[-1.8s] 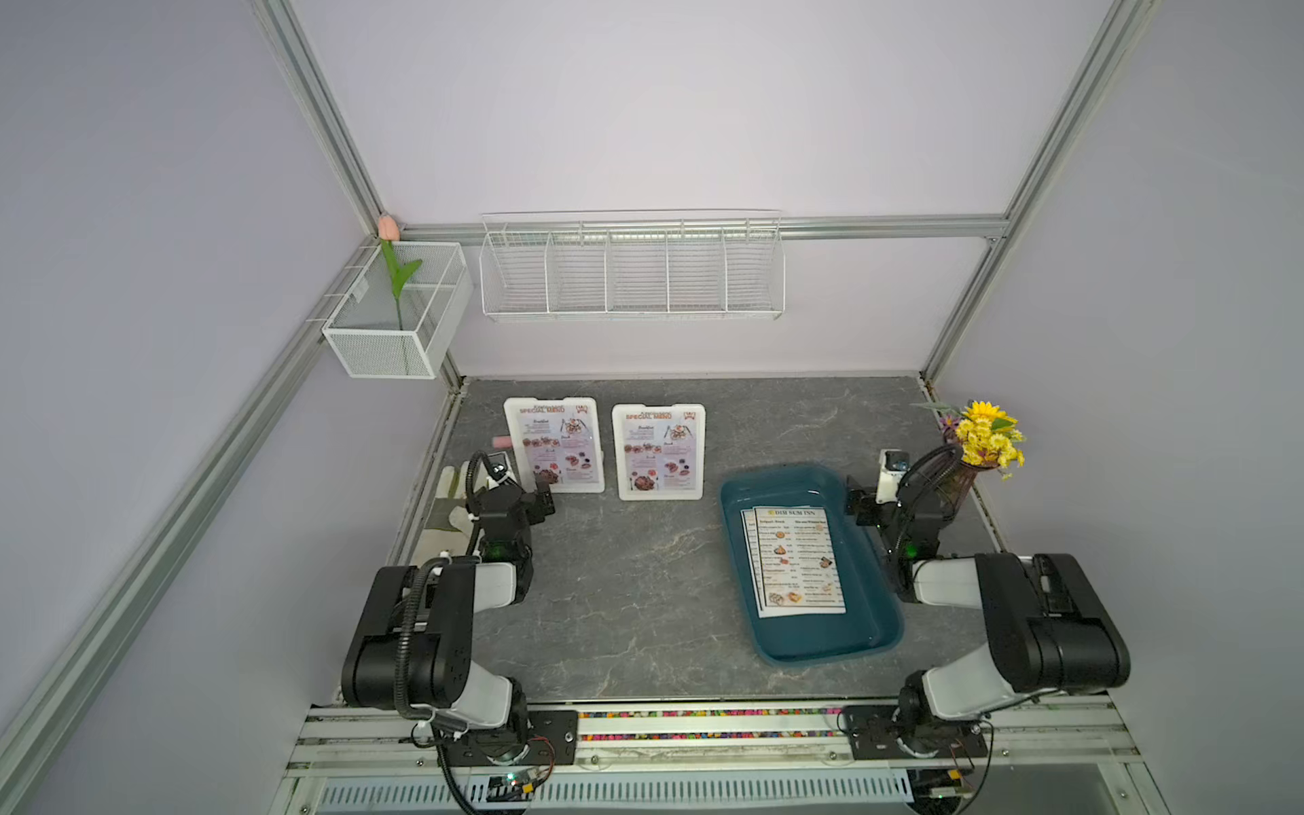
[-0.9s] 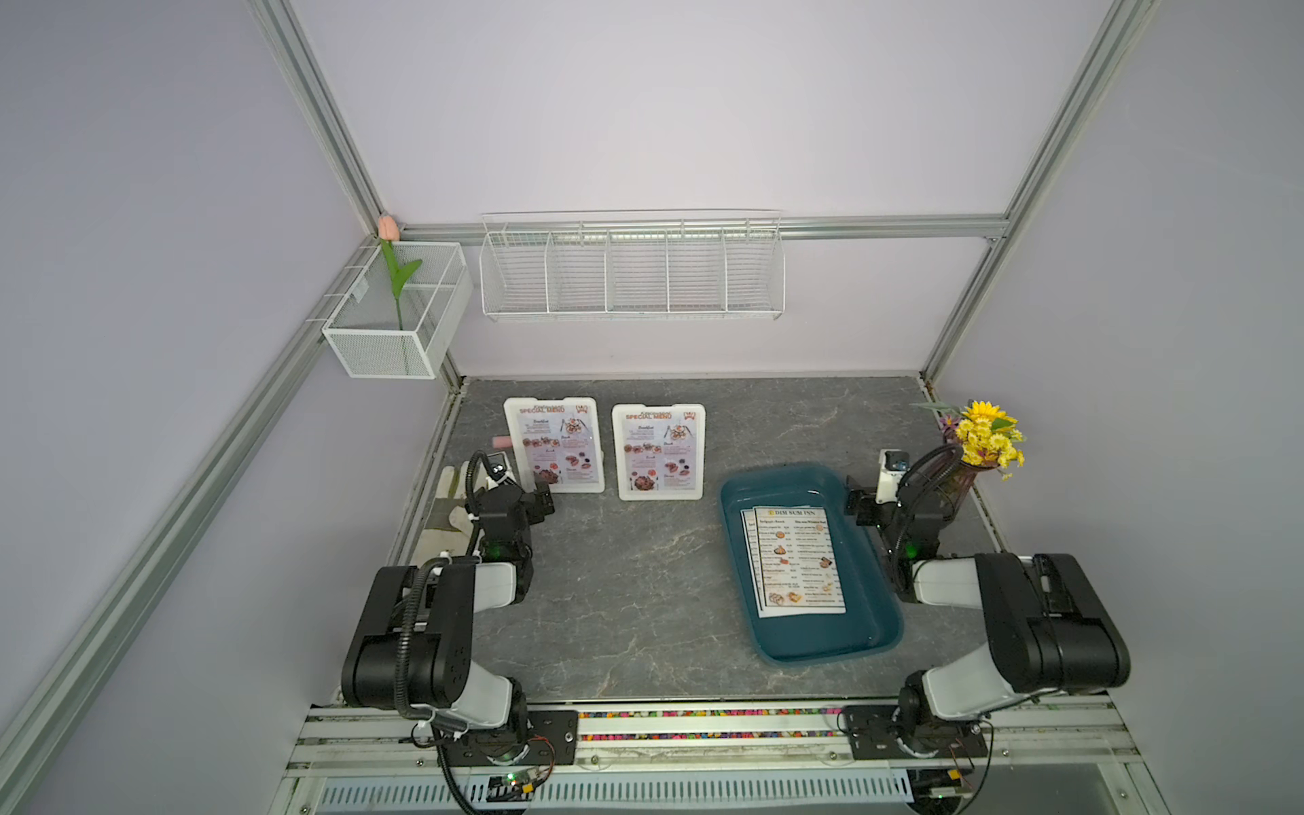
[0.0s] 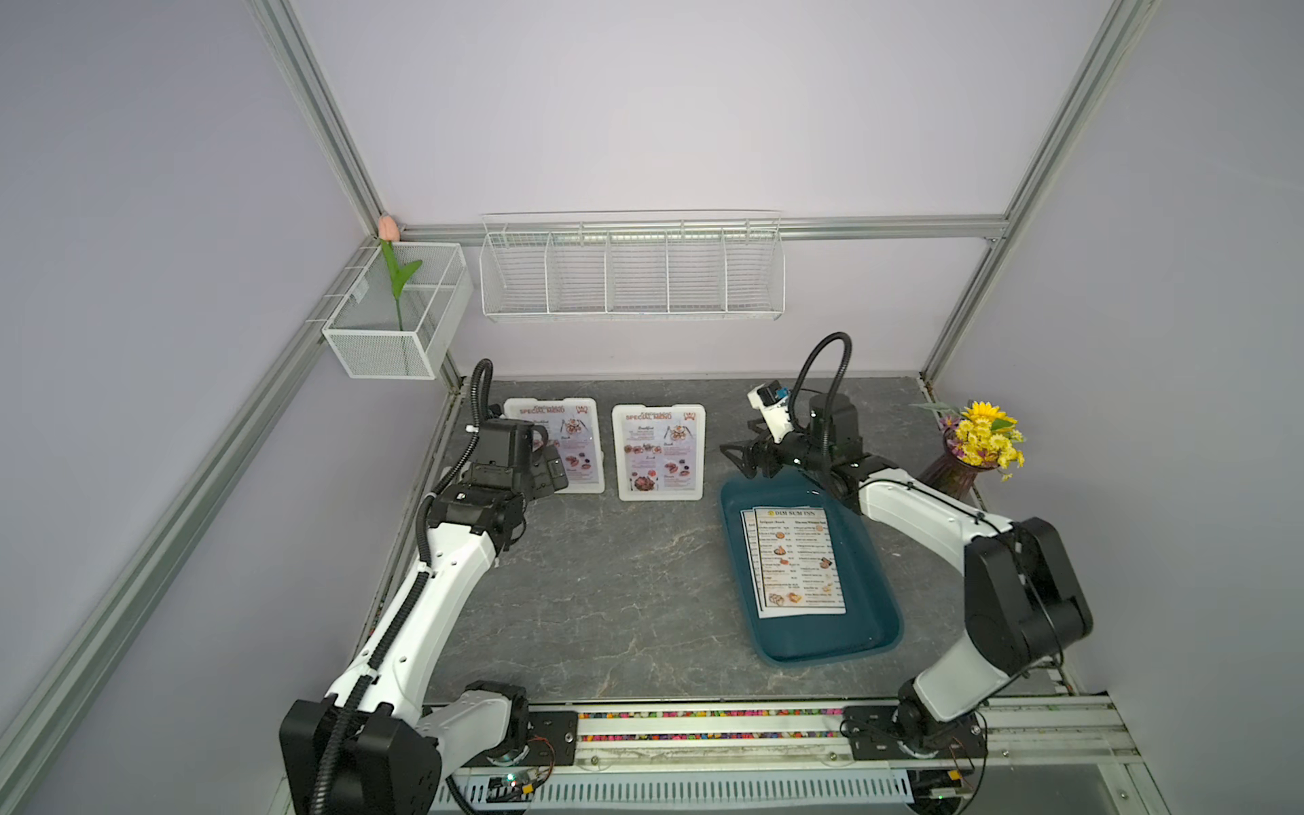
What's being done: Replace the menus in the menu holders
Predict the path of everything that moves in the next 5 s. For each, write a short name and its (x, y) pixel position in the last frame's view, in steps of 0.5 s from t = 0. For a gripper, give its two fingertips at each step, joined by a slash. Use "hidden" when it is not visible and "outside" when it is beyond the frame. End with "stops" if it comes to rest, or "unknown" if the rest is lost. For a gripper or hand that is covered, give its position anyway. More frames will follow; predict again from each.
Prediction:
left gripper: (554, 446)/(566, 483) (560, 456)/(570, 495) (562, 452)/(570, 493) (573, 456)/(579, 497) (578, 458)/(584, 498) stops
right gripper: (719, 448)/(742, 473) (678, 460)/(703, 481) (664, 491)/(695, 511) (672, 479)/(703, 505) (668, 458)/(690, 485) (664, 436)/(677, 465) (661, 429)/(671, 457) (660, 430)/(670, 458) (663, 432)/(669, 450) stops

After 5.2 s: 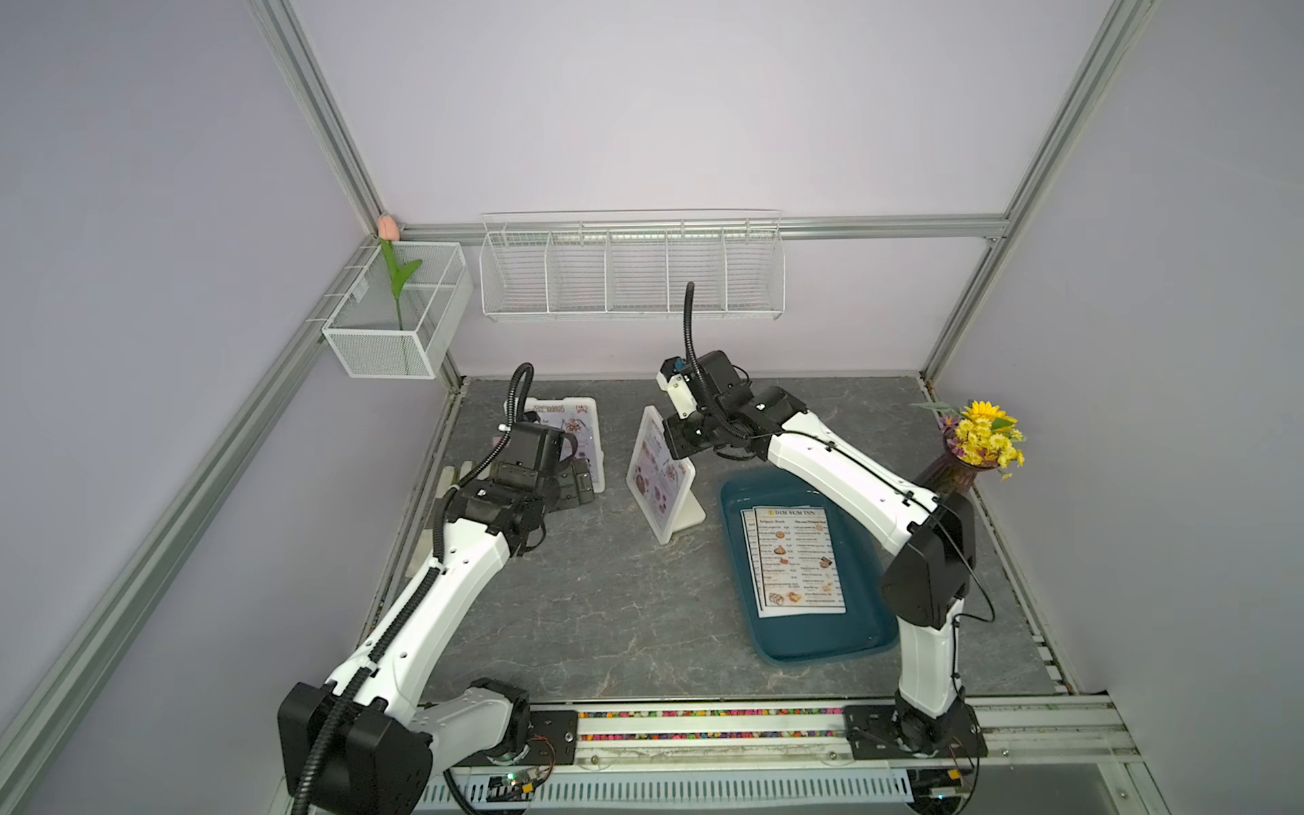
pink special menu sheet: (656, 473) (658, 464) (672, 420) (674, 410) (609, 491) (583, 554) (583, 577) stops
left gripper: (587, 460)/(593, 499) (587, 457)/(593, 497) (583, 446)/(589, 485) (568, 424)/(573, 465) (544, 414)/(552, 452) (552, 432)/(558, 471) (562, 452)/(567, 493) (622, 503)/(621, 543) (707, 565)/(699, 603) (755, 571)/(746, 609) (771, 564)/(760, 603)
right gripper: (666, 434)/(668, 440) (670, 427)/(672, 433) (678, 391)/(681, 397) (668, 399)/(670, 405) (632, 460)/(634, 467) (602, 486)/(610, 495) (594, 504)/(618, 520) (687, 523)/(720, 546) (796, 544)/(813, 564) (799, 541)/(808, 559) (796, 538)/(802, 556)

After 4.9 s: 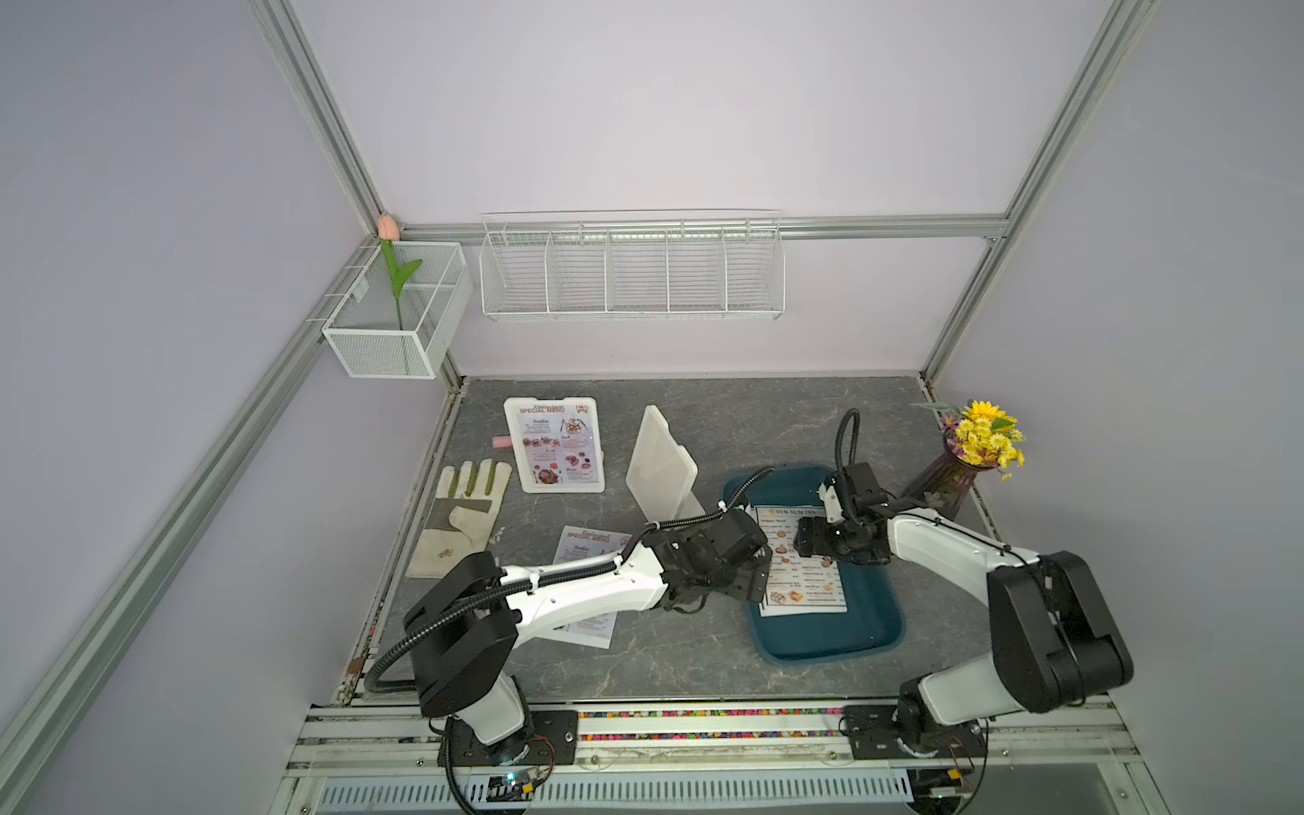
dim sum menu sheet: (799, 558) (788, 560) (769, 566) (761, 568) (751, 572) (752, 573) (757, 572) (748, 568) stops
dim sum menu sheet: (793, 560) (786, 562) (768, 568) (761, 570) (751, 574) (752, 575) (757, 574) (750, 573) stops
teal plastic tray: (811, 562) (807, 564) (794, 568) (791, 568) (783, 574) (787, 575) stops
left gripper: (770, 564)/(760, 603) (772, 564)/(762, 602) (772, 561)/(760, 598) (763, 559)/(749, 592) (750, 562)/(737, 593) (748, 564)/(735, 593) (753, 562)/(741, 593) (748, 564)/(735, 595) (745, 563)/(733, 593) (741, 565)/(732, 591) (733, 575)/(727, 590)
right gripper: (797, 538)/(803, 556) (791, 539)/(799, 556) (783, 543)/(791, 562) (779, 544)/(787, 562) stops

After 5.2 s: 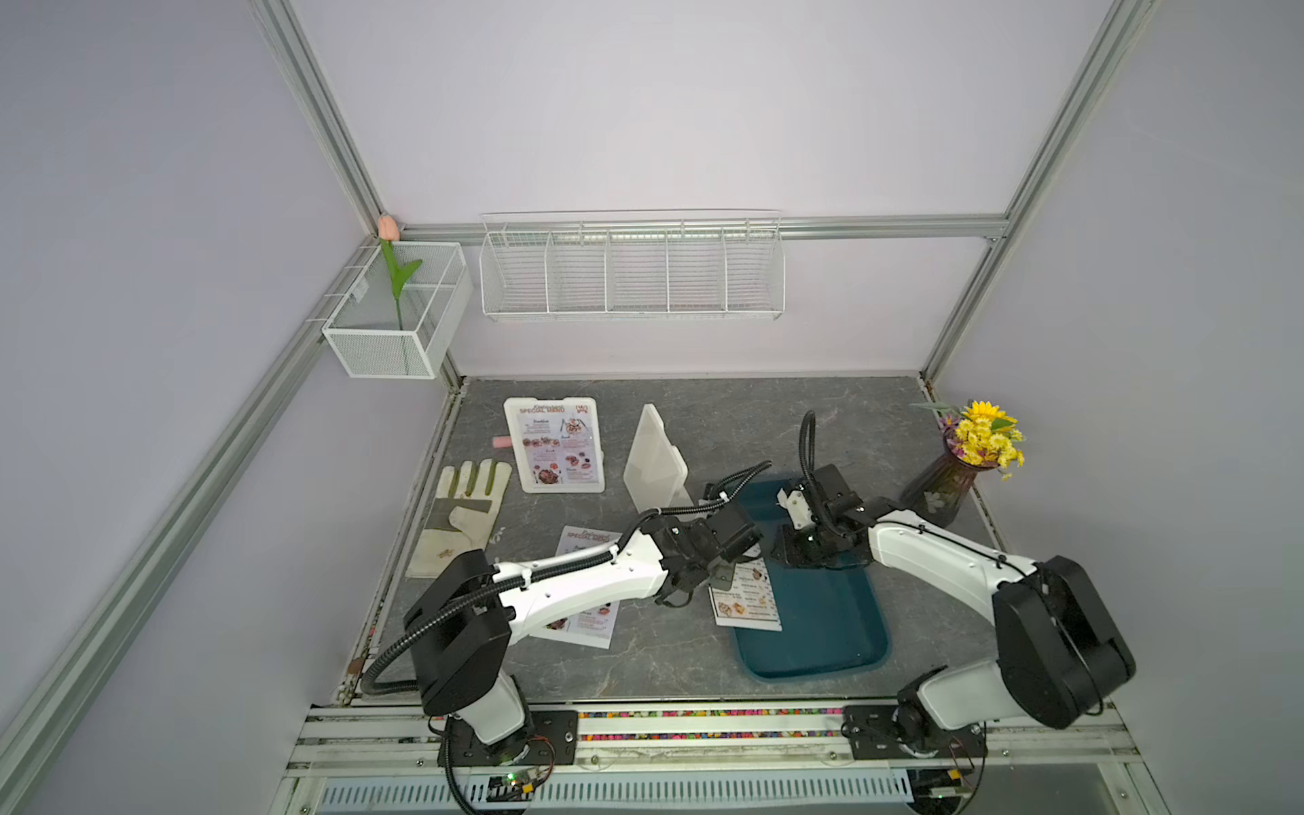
dim sum menu sheet: (738, 566) (736, 566) (734, 563) (739, 545) (745, 509) (751, 473) (754, 446) stops
left gripper: (729, 579)/(725, 589) (726, 582)/(724, 589) (728, 577)/(726, 583) (736, 560)/(734, 566) (731, 537)/(728, 543) (726, 514)/(722, 520) (719, 496)/(715, 502) (711, 501)/(707, 508) (711, 511)/(707, 517) (710, 507)/(705, 513) (703, 497)/(699, 503)
right gripper: (772, 548)/(786, 566) (772, 548)/(786, 566) (778, 544)/(794, 562) (782, 532)/(803, 549) (778, 512)/(804, 536) (775, 493)/(806, 522) (773, 478)/(808, 511) (774, 479)/(812, 508) (770, 468)/(809, 501) stops

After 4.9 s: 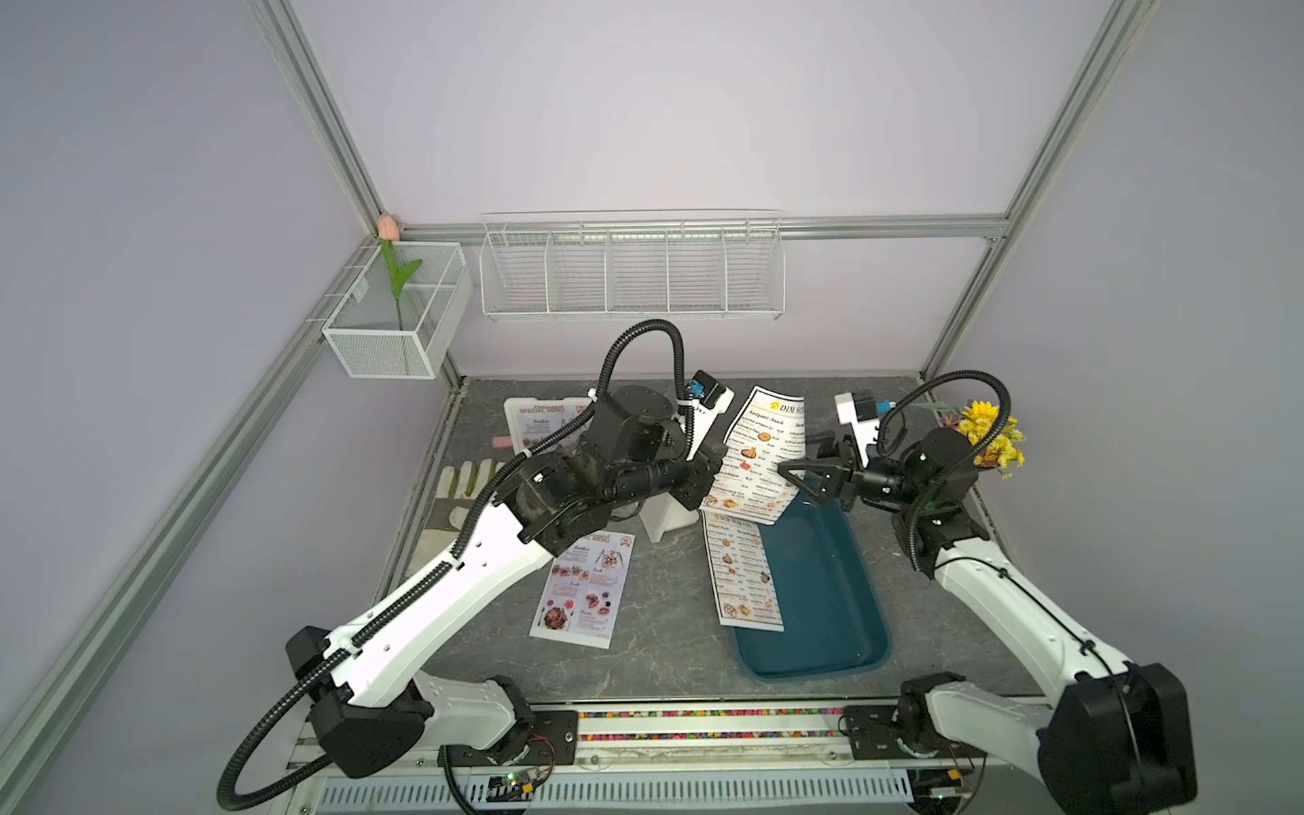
dim sum menu sheet: (754, 454) (761, 445) (764, 439) (768, 438) (771, 440) (767, 437) (749, 421) (728, 411) (721, 414) stops
left gripper: (703, 497)/(699, 503) (703, 497)/(699, 503) (703, 496)/(699, 502) (702, 494)/(698, 500) (706, 482)/(696, 498) (696, 460)/(683, 491) (660, 452)/(656, 485) (635, 460)/(635, 493) (626, 469)/(626, 501) stops
right gripper: (776, 467)/(813, 497) (776, 462)/(813, 494) (780, 450)/(813, 479) (786, 446)/(803, 460) (789, 444)/(793, 450) (783, 438)/(787, 444) (759, 421)/(762, 427) (731, 405)/(733, 411) (719, 403)/(721, 410) stops

